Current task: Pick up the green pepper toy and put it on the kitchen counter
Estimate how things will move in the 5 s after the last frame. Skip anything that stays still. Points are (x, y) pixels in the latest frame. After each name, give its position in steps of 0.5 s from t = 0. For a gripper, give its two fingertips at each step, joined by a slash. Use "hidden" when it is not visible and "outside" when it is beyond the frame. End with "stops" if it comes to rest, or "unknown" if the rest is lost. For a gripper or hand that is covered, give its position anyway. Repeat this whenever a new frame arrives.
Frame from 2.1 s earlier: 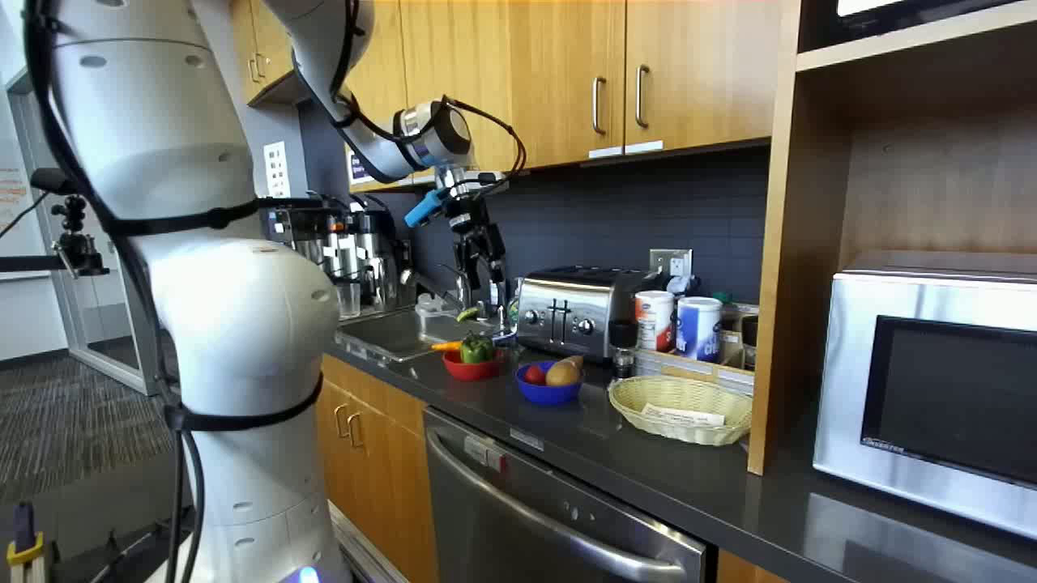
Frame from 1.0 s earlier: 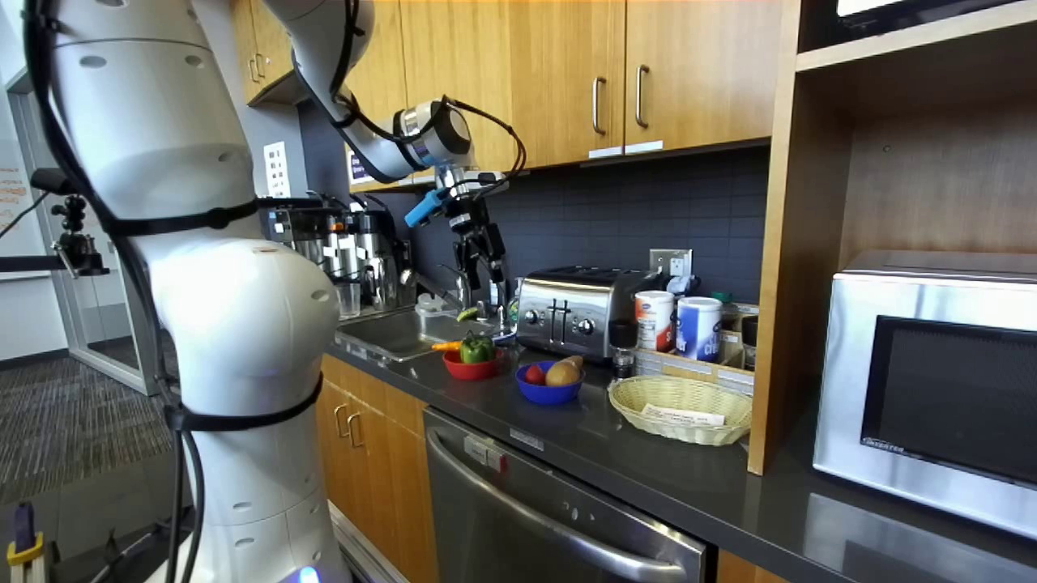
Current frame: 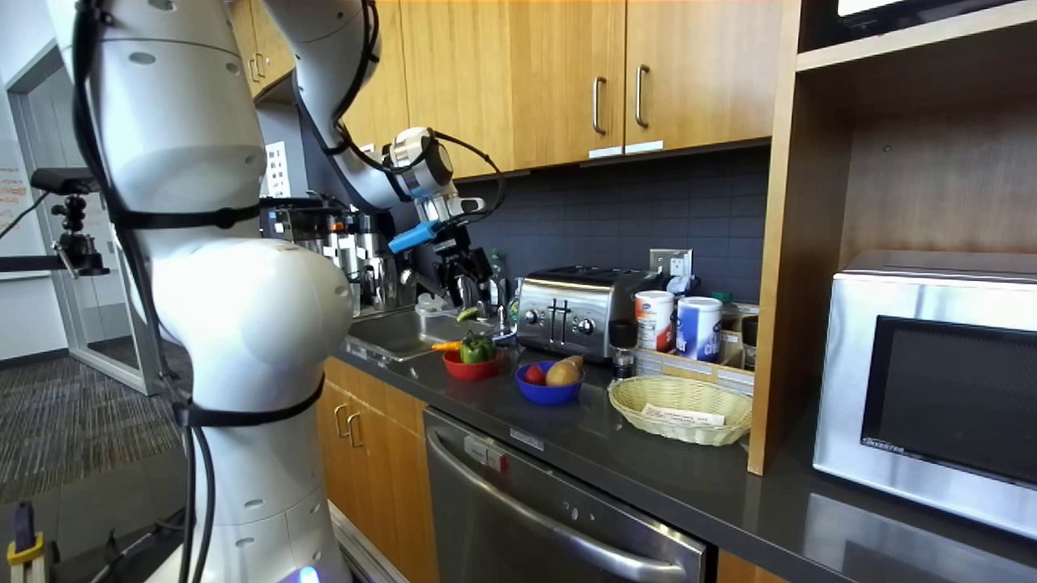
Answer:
gripper: (486, 301)/(461, 305) (476, 313)/(447, 316) (466, 322)/(435, 328) (480, 321)/(447, 328) (502, 324)/(470, 330) (499, 334)/(466, 340) (481, 332)/(448, 339) (480, 331)/(448, 339) (487, 334)/(454, 342) (490, 343)/(457, 351) (491, 347)/(457, 355)

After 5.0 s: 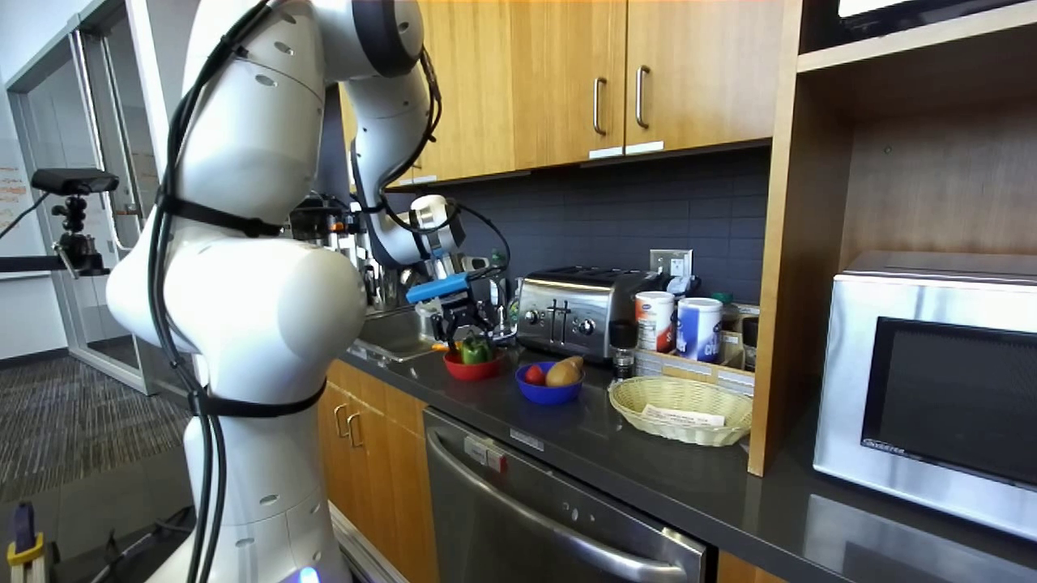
green pepper toy: (475, 351) (473, 351) (470, 348) (472, 347) (476, 343) (482, 337) (486, 334) (494, 338) (490, 347) (487, 355) (484, 361)
orange carrot toy: (455, 347) (456, 344) (463, 337) (465, 335) (467, 329) (470, 323) (475, 322) (484, 326) (482, 330) stops
gripper: (491, 347)/(457, 355) (490, 348)/(456, 356) (488, 346)/(456, 353) (490, 343)/(458, 351) (494, 338)/(462, 346) (496, 328)/(464, 338) (500, 324)/(468, 334) (511, 328)/(479, 338) (510, 340)/(478, 348) (503, 348)/(472, 354) (498, 354)/(466, 359)

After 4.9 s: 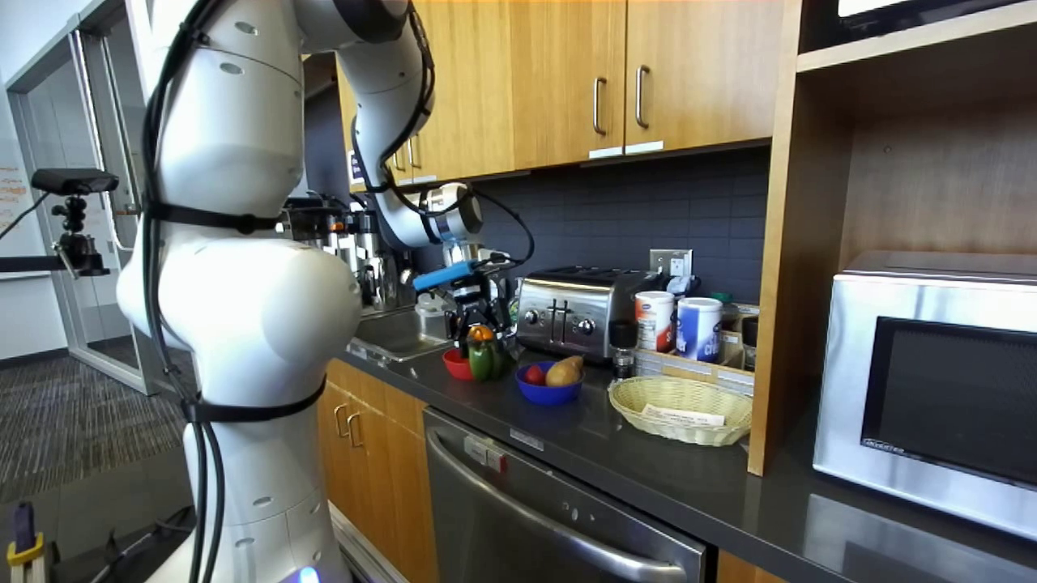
green pepper toy: (484, 360) (480, 366) (468, 368) (464, 364) (467, 366) (471, 369) stops
gripper: (499, 352)/(467, 358) (495, 358)/(463, 364) (485, 360)/(452, 366) (480, 358)/(446, 364) (484, 358)/(450, 363) (487, 362)/(453, 367) (489, 362)/(452, 368) (489, 359)/(452, 365) (479, 340)/(443, 349) (479, 331)/(443, 342) (476, 328)/(441, 339)

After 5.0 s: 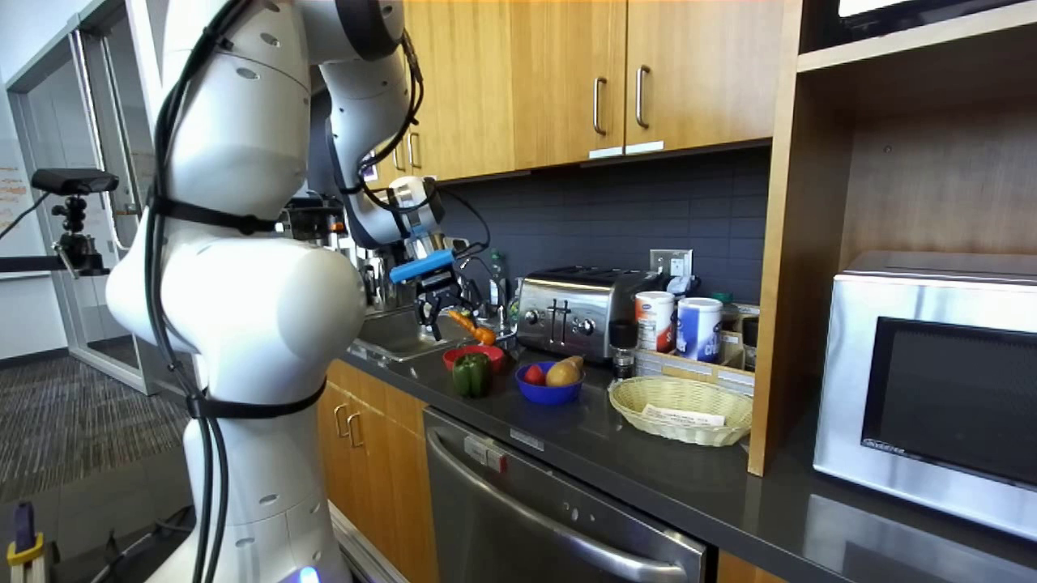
gripper: (476, 328)/(441, 339) (475, 328)/(441, 340) (474, 319)/(441, 332) (481, 316)/(448, 330) (489, 317)/(457, 331) (490, 318)/(460, 331) (486, 325)/(473, 331) (481, 325)/(480, 325) (491, 326)/(474, 334) (493, 338)/(462, 349) (496, 340)/(465, 351)

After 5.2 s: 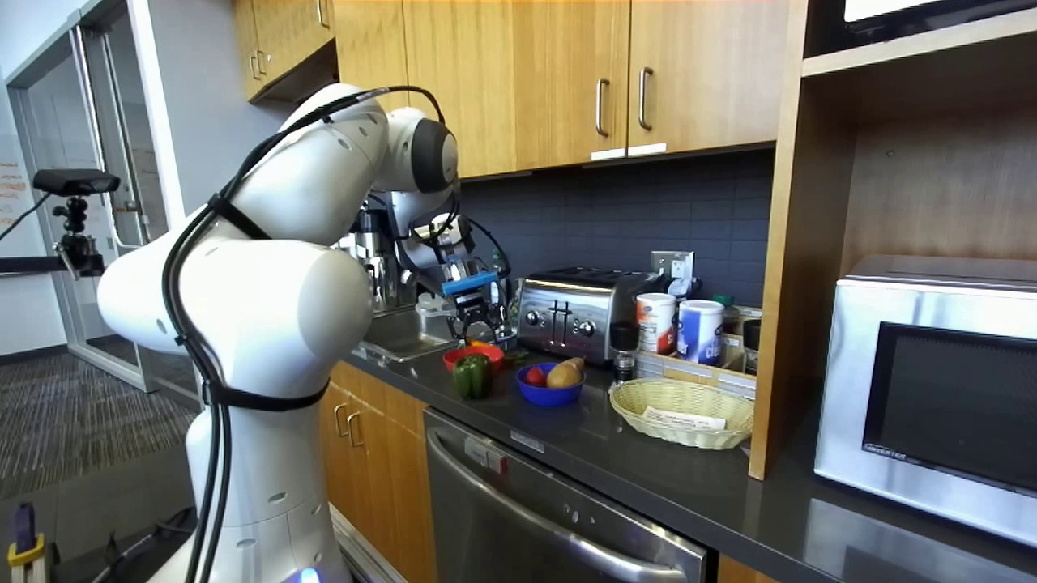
orange carrot toy: (478, 347) (486, 350) (489, 341) (493, 332) (497, 323) (503, 321) (500, 321) (505, 343) (507, 353) stops
gripper: (496, 341)/(470, 350) (491, 347)/(480, 350) (494, 342)/(483, 346) (493, 328)/(483, 332) (501, 317)/(491, 322) (509, 317)/(499, 322) (506, 315)/(496, 320) (503, 316)/(493, 321) (503, 317)/(492, 323) (515, 320)/(488, 331) (524, 325)/(492, 336)

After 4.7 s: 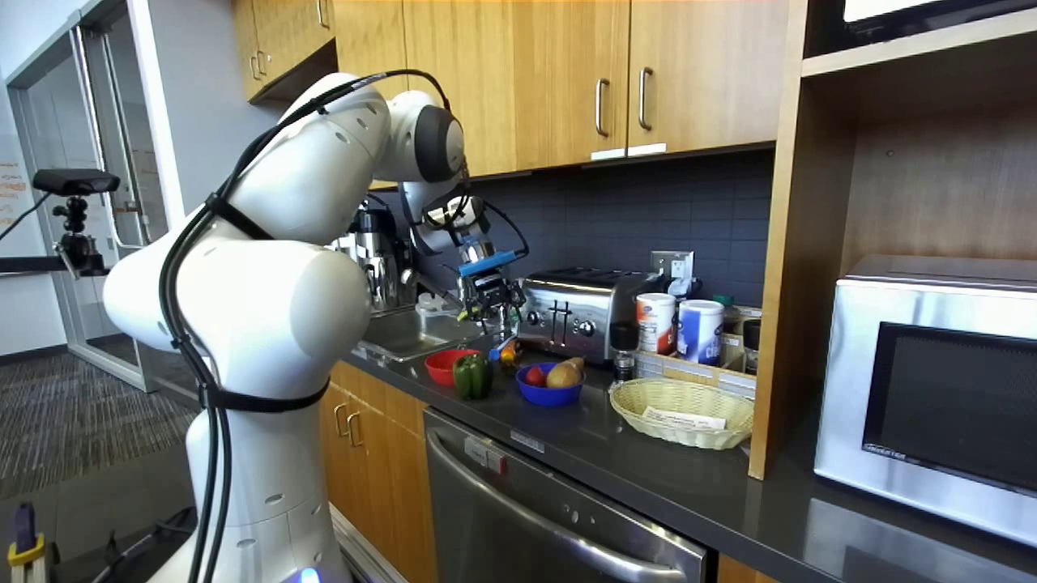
orange carrot toy: (507, 353) (507, 353) (507, 353) (507, 354) (506, 354) (504, 351) (499, 331) (500, 324) (499, 321) (486, 322) (472, 324)
gripper: (519, 320)/(488, 332) (529, 331)/(497, 341) (532, 344)/(498, 353) (526, 357)/(499, 364) (516, 361)/(501, 364) (515, 359)/(501, 362) (509, 335)/(495, 338) (509, 328)/(496, 332) (511, 326)/(497, 331) (499, 327)/(485, 333) (483, 329)/(469, 335)

